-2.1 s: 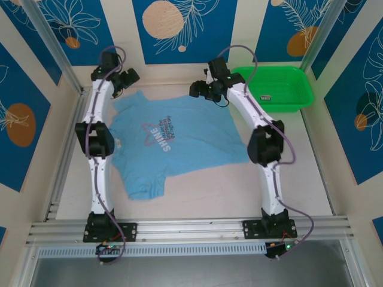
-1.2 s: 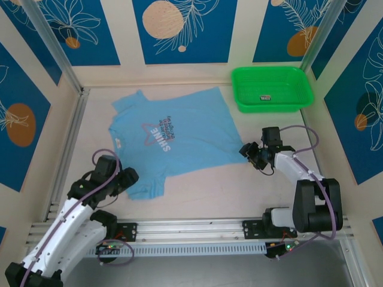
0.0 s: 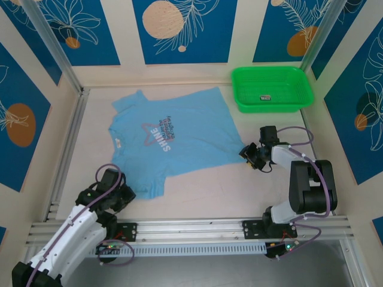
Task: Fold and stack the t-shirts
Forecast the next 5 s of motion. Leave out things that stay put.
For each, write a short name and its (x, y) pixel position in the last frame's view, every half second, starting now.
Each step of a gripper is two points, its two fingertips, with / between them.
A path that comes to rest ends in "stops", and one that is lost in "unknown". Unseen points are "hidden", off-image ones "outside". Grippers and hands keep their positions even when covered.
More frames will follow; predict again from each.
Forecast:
light blue t-shirt: (170, 138) (170, 138) (170, 138) (171, 137) (172, 131) (172, 130) (172, 130) (172, 130) (172, 130) (171, 130) (172, 139)
robot's left gripper: (131, 198)/(132, 196) (131, 197)/(131, 197) (135, 195)/(135, 195) (138, 182)/(138, 182) (130, 144)/(130, 144) (122, 136)/(130, 129) (123, 140)/(129, 135) (127, 174)/(141, 164) (121, 175)/(132, 166) (123, 169)/(123, 168) (118, 175)/(118, 175)
robot's right gripper: (242, 156)/(248, 161) (244, 156)/(246, 158) (243, 158)/(244, 158) (242, 150)/(242, 150) (235, 130)/(235, 130) (229, 124)/(239, 128) (228, 128)/(234, 131) (228, 141)/(236, 144) (234, 142)/(242, 146) (238, 144)/(239, 144) (239, 169)/(240, 169)

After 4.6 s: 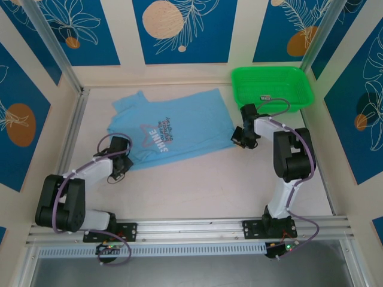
light blue t-shirt: (171, 130) (172, 142) (174, 153) (175, 157) stops
robot's left gripper: (121, 169)/(122, 168) (117, 177)/(117, 177) (109, 185)/(113, 181) (108, 177)/(113, 172) (112, 180)/(113, 179) (111, 182)/(112, 181) (111, 182)/(112, 181) stops
robot's right gripper: (238, 144)/(239, 145) (240, 176)/(240, 176) (243, 184)/(250, 189) (216, 165)/(225, 167) (137, 183)/(144, 179) (130, 181)/(138, 175) (133, 184)/(138, 178) (137, 177)/(142, 173) (137, 176)/(142, 173) (135, 173)/(142, 169) (135, 177)/(141, 174)

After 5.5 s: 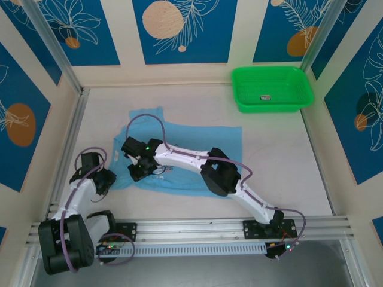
robot's left gripper: (109, 184)/(111, 181) (108, 184)/(111, 180) (108, 184)/(111, 180) (108, 184)/(111, 181) (105, 183)/(108, 178) (121, 167)/(128, 163) (124, 177)/(131, 174) (119, 185)/(126, 181) (117, 191)/(125, 186) (125, 129)/(135, 122) (130, 107)/(138, 103)
robot's right gripper: (137, 178)/(140, 176) (138, 178)/(141, 176) (140, 173)/(141, 173) (147, 158)/(147, 158) (153, 150)/(162, 150) (198, 170)/(206, 172) (229, 186)/(235, 190) (234, 191)/(239, 195) (237, 192)/(243, 197) (235, 147)/(247, 155) (244, 130)/(253, 138)

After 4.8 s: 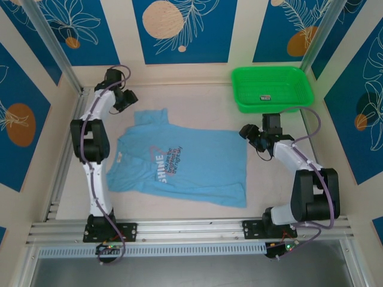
light blue t-shirt: (178, 162) (178, 162) (178, 162) (178, 162) (178, 161) (178, 161) (178, 161) (178, 162) (177, 166) (177, 170) (177, 171)
robot's left gripper: (127, 107)/(135, 102) (133, 113)/(140, 110) (134, 113)/(138, 112) (139, 111)/(139, 111) (142, 107)/(142, 107) (142, 100)/(142, 100) (144, 98)/(144, 98) (134, 110)/(134, 110) (126, 120)/(126, 120) (121, 135)/(121, 135) (106, 141)/(115, 141)
robot's right gripper: (243, 133)/(253, 141) (245, 129)/(254, 137) (244, 127)/(252, 134) (245, 130)/(251, 135) (244, 129)/(249, 133) (245, 131)/(245, 131) (244, 125)/(245, 125) (246, 137)/(246, 137) (248, 143)/(248, 143) (248, 149)/(248, 149) (247, 156)/(249, 158)

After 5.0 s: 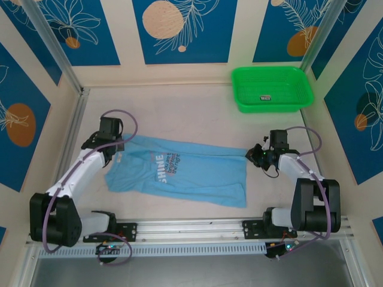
light blue t-shirt: (177, 171) (177, 171) (177, 170) (176, 165) stops
robot's left gripper: (106, 141)/(115, 141) (115, 122)/(124, 120) (141, 139)/(145, 138) (135, 137)/(140, 134) (134, 131)/(141, 126) (127, 135)/(132, 131) (129, 137)/(134, 133) (128, 136)/(133, 132) (128, 136)/(133, 133) stops
robot's right gripper: (247, 156)/(249, 158) (246, 146)/(252, 151) (230, 151)/(233, 152) (231, 142)/(236, 143) (193, 121)/(203, 122) (146, 134)/(153, 133) (145, 134)/(152, 133) (142, 136)/(149, 135) (143, 138)/(148, 137) stops

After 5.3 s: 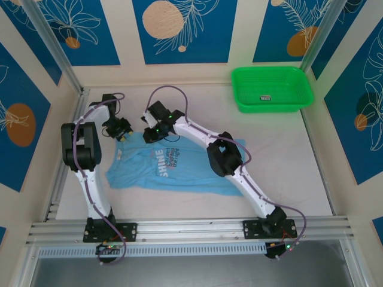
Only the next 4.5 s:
light blue t-shirt: (176, 163) (176, 163) (176, 163) (176, 163) (176, 163) (175, 163) (174, 163) (175, 161) (178, 157) (182, 156)
robot's left gripper: (125, 139)/(130, 135) (124, 139)/(129, 135) (124, 139)/(129, 135) (124, 138)/(129, 135) (124, 138)/(129, 135) (124, 139)/(129, 135) (119, 135)/(126, 130) (126, 139)/(130, 137) (140, 126)/(145, 124) (175, 107)/(181, 105)
robot's right gripper: (146, 141)/(147, 140) (148, 149)/(150, 148) (155, 165)/(160, 160) (146, 145)/(151, 142) (142, 151)/(146, 149) (144, 168)/(148, 166) (180, 142)/(187, 142) (219, 147)/(225, 150) (222, 155)/(228, 159) (210, 171)/(216, 176)

